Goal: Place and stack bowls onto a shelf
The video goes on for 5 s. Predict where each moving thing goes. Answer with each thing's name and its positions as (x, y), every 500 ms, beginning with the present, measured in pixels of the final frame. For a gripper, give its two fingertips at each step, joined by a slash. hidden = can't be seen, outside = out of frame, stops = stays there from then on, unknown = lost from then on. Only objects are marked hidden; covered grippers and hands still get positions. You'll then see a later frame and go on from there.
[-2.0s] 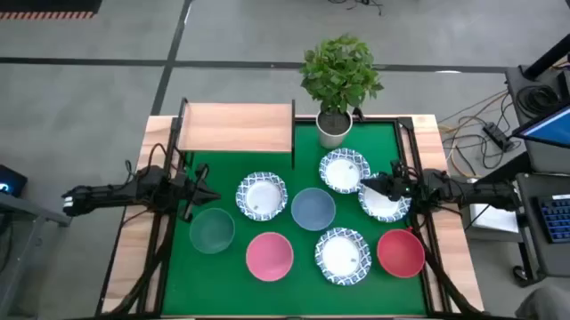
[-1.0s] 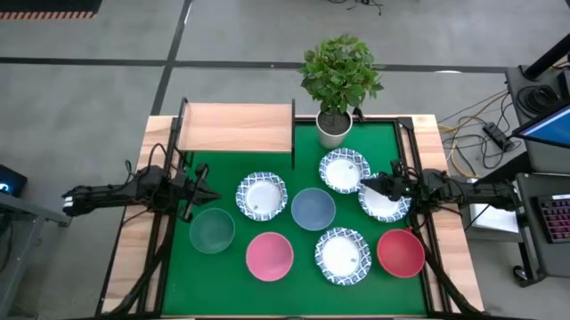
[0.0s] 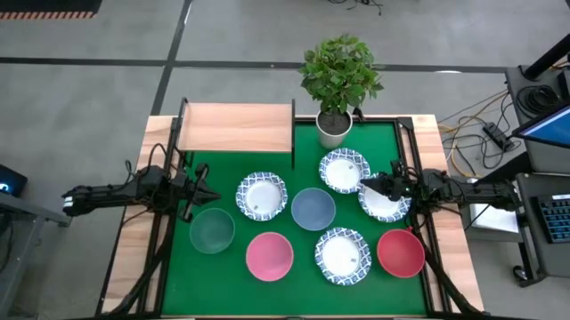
blue patterned paper bowl: (262, 196) (262, 196) (262, 196) (262, 196) (262, 196) (262, 196) (262, 196) (262, 196) (262, 196) (265, 194) (256, 184)
robot's left gripper: (220, 197)/(220, 197) (220, 197)/(220, 197) (215, 192)/(215, 192) (212, 174)/(212, 174) (208, 161)/(208, 161) (193, 155)/(193, 155) stops
robot's right gripper: (358, 183)/(358, 183) (361, 170)/(361, 170) (361, 170)/(361, 170) (364, 163)/(364, 163) (353, 169)/(353, 169) (329, 188)/(329, 188) (306, 192)/(306, 192) (278, 200)/(278, 196) (277, 215)/(275, 207) (276, 211)/(276, 211) (271, 200)/(271, 200)

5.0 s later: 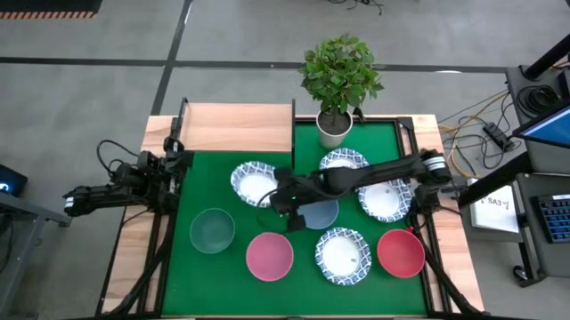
blue patterned paper bowl: (256, 184) (255, 145) (255, 129) (258, 126) stops
green bowl: (212, 230) (212, 230) (212, 230) (212, 230) (212, 230) (212, 230) (212, 230) (212, 230) (215, 219) (218, 206) (221, 192)
robot's left gripper: (190, 153)/(190, 153) (190, 153)/(190, 153) (189, 153)/(189, 153) (189, 153)/(189, 153) (193, 155)/(193, 155) (232, 177)/(232, 177) (210, 222)/(210, 223) (210, 204)/(210, 212) (213, 209)/(214, 215) (215, 218)/(215, 218) (214, 166)/(214, 167)
robot's right gripper: (271, 200)/(271, 200) (259, 161)/(259, 161) (260, 149)/(260, 148) (262, 148)/(263, 140) (281, 177)/(282, 169) (303, 198)/(304, 189) (321, 191)/(322, 182) (319, 197)/(319, 189) stops

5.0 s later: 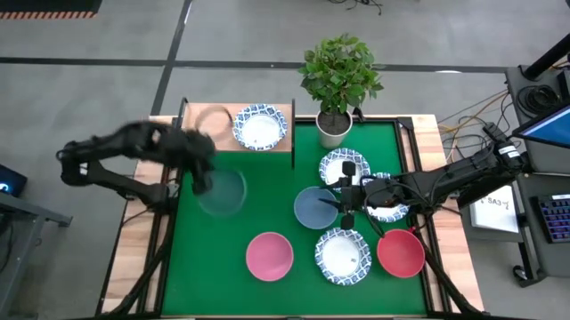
green bowl: (221, 192) (214, 151) (209, 117) (206, 118) stops
robot's left gripper: (214, 166)/(214, 167) (190, 111)/(190, 111) (193, 107)/(193, 107) (190, 108)/(190, 108) (189, 106)/(192, 108) (188, 100)/(193, 103) (225, 136)/(228, 140) (243, 218)/(244, 224) (253, 239)/(254, 247) (258, 233)/(260, 245) (260, 235)/(262, 243)

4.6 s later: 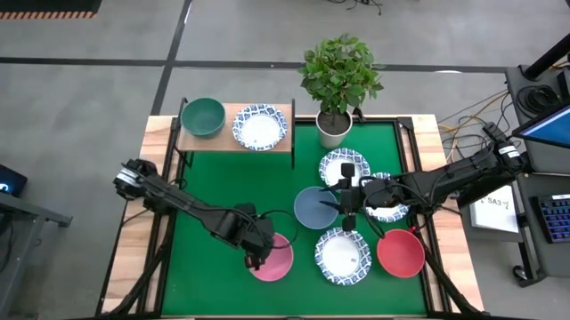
pink bowl: (270, 257) (268, 253) (266, 250) (265, 246) (234, 178) (204, 109) (206, 106) (208, 104) (208, 104) (205, 107) (199, 115)
robot's left gripper: (259, 232)/(261, 244) (261, 236)/(262, 242) (262, 236)/(262, 236) (256, 223)/(256, 223) (218, 155)/(218, 155) (183, 98)/(183, 98) (187, 93)/(187, 93) stops

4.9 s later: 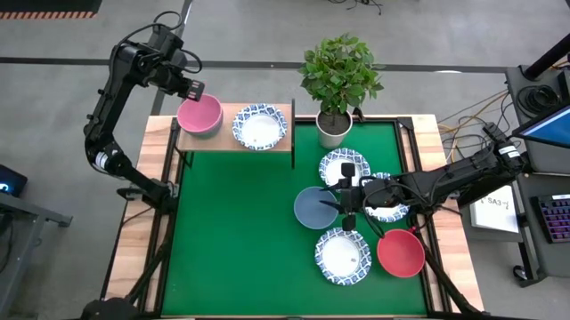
green bowl: (201, 119) (201, 119) (201, 119) (201, 119) (201, 119) hidden hidden hidden (196, 114) (197, 109) (198, 108)
robot's left gripper: (185, 92)/(189, 93) (198, 92)/(203, 94) (223, 97)/(226, 100) (217, 108)/(220, 109) (224, 109)/(227, 110) (223, 108)/(225, 110) (216, 110)/(218, 112) (216, 111)/(219, 112) (210, 126)/(215, 135) (209, 120)/(214, 130) (205, 115)/(209, 125)

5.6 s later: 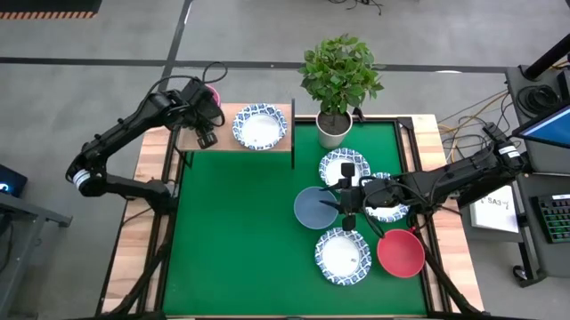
green bowl: (199, 109) (199, 114) (199, 118) stops
blue patterned paper bowl: (345, 171) (345, 171) (345, 171) (345, 171) (345, 171) (345, 171) (345, 171) (345, 170) (340, 173) (313, 170) (278, 156)
robot's left gripper: (209, 121)/(212, 126) (211, 129)/(212, 130) (213, 131)/(215, 134) (215, 120)/(220, 129) (234, 169)/(232, 182) (240, 183)/(238, 196) (241, 183)/(239, 195) (241, 182)/(239, 195) (240, 182)/(239, 195) (235, 176)/(235, 190) (230, 173)/(230, 186)
robot's right gripper: (319, 200)/(319, 191) (319, 200)/(319, 191) (319, 200)/(319, 191) (318, 200)/(318, 192) (327, 194)/(331, 188) (350, 201)/(350, 193) (346, 194)/(346, 188) (344, 191)/(344, 188) (344, 187)/(344, 186) (328, 184)/(328, 184) (287, 164)/(287, 163)

